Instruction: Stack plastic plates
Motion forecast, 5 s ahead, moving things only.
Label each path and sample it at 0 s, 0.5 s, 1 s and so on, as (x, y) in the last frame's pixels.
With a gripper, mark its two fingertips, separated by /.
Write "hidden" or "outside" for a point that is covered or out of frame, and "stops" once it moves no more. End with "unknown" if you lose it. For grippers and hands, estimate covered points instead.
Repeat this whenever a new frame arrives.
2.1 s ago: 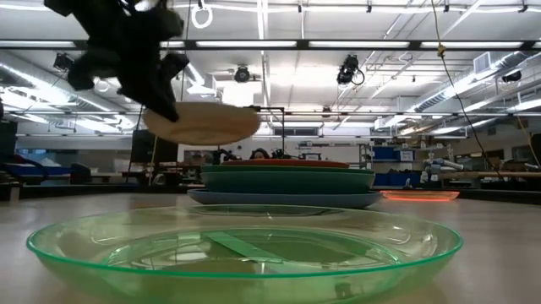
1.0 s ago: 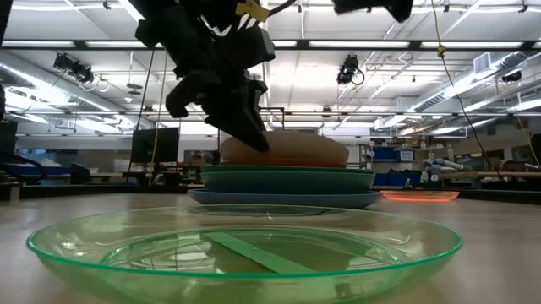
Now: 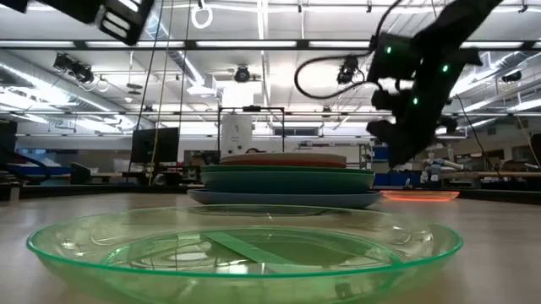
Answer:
translucent orange plate: (419, 195) (419, 195) (419, 195) (421, 194) (377, 148) (312, 131) (284, 145) (284, 155) hidden hidden hidden
translucent green plate: (245, 255) (245, 255) (245, 255) (245, 255) (245, 255) (245, 255) (245, 255) (245, 255) (245, 255) (240, 254) (227, 251)
robot's right gripper: (391, 165)/(400, 163) (384, 177)/(393, 176) (392, 198)/(400, 194) (394, 202)/(402, 200) (375, 164)/(375, 164) (300, 100)/(300, 100) (278, 141)/(278, 141) (273, 122)/(275, 119) (286, 62)/(294, 78) (303, 202)/(314, 204) (289, 213)/(297, 210)

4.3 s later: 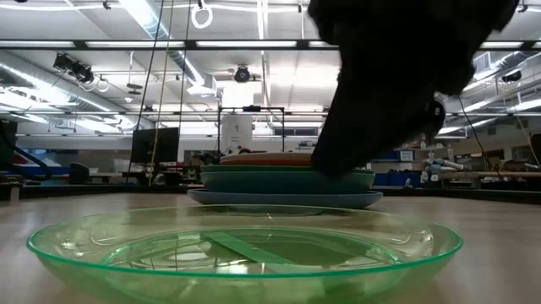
translucent green plate: (245, 255) (232, 252) (220, 249) (242, 175) (275, 106) (288, 152) (286, 156) hidden hidden hidden hidden
robot's right gripper: (311, 157)/(323, 166) (292, 186)/(302, 187) (275, 231)/(280, 228) (267, 153)/(267, 153) (301, 91)/(301, 91) (313, 142)/(313, 142) (311, 152)/(317, 155) (312, 91)/(326, 95) (318, 55)/(331, 61) (320, 43)/(334, 51) (321, 28)/(333, 39)

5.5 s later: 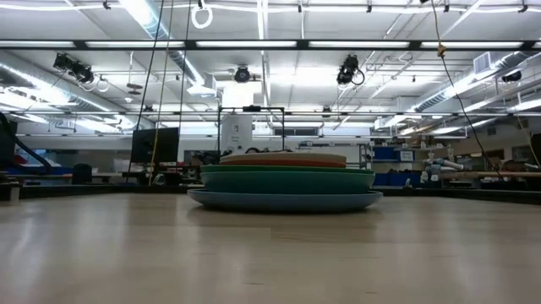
translucent pink plate: hidden (56, 95) (262, 80) (282, 132) (270, 151) hidden hidden hidden hidden hidden hidden
robot's left gripper: outside (12, 61)/(12, 61) (267, 75)/(267, 75) (301, 134)/(301, 134) (284, 153)/(284, 153) (292, 122)/(296, 127) (214, 60)/(215, 50) (169, 44)/(166, 35) (151, 69)/(147, 63) (150, 78)/(145, 71) (145, 74)/(139, 68)
robot's right gripper: outside outside outside outside outside outside (331, 47)/(332, 57) (370, 40)/(370, 41) (427, 47)/(427, 47) (415, 85)/(415, 86) (415, 86)/(414, 87)

